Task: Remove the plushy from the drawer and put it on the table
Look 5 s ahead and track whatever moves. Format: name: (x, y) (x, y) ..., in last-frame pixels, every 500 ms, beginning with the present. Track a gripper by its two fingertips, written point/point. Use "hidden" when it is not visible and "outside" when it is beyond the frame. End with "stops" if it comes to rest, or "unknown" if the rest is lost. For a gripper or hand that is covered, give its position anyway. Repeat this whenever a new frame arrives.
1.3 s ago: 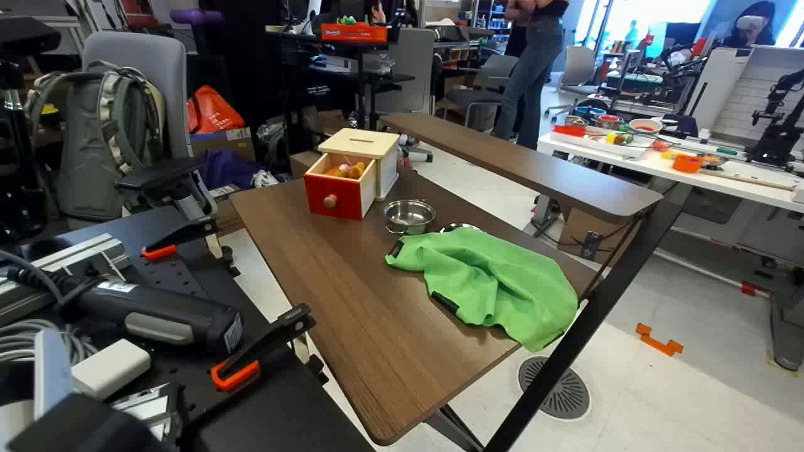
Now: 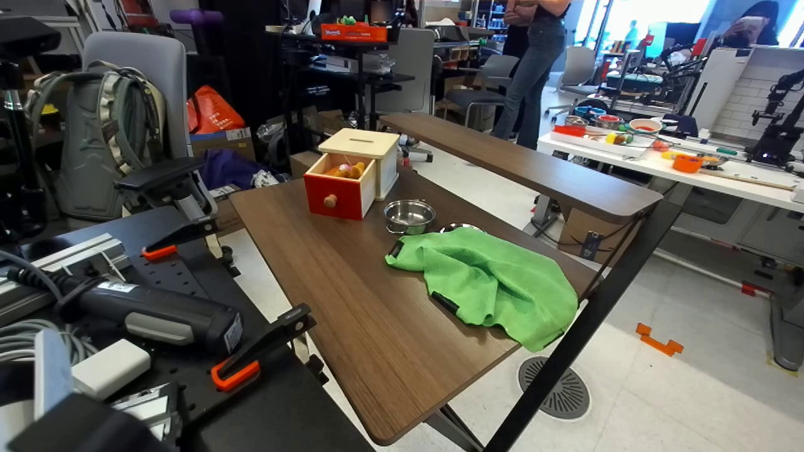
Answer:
orange plush bunny: (347, 171) (347, 171) (347, 171) (347, 171) (347, 171) (347, 171) (347, 171) (348, 171) (349, 172) (345, 164) (338, 150)
gripper: outside (321, 62)/(278, 48) (320, 111)/(282, 96) (331, 145)/(294, 131) (345, 159)/(309, 146) (354, 169)/(319, 157) (358, 176)/(326, 165) (353, 177)/(341, 173) (345, 179)/(343, 179) (346, 176)/(344, 175) (345, 150)/(343, 149)

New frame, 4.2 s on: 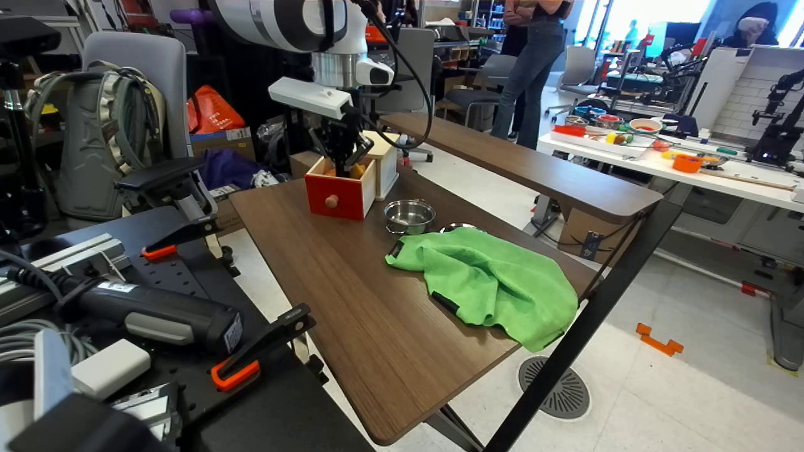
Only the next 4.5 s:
orange plush bunny: (349, 172) (343, 158) (336, 144) (332, 140) (338, 175) (345, 225) (340, 254) (342, 266) (346, 274) (351, 282)
gripper: (345, 179)/(343, 179) (347, 167)/(345, 166) (341, 140)/(339, 139) (320, 139)/(318, 138) (320, 174)/(318, 173) (340, 226)/(338, 224) (326, 258)/(324, 256) (330, 269)/(328, 267) (348, 275)/(334, 260) (377, 222)/(344, 197)

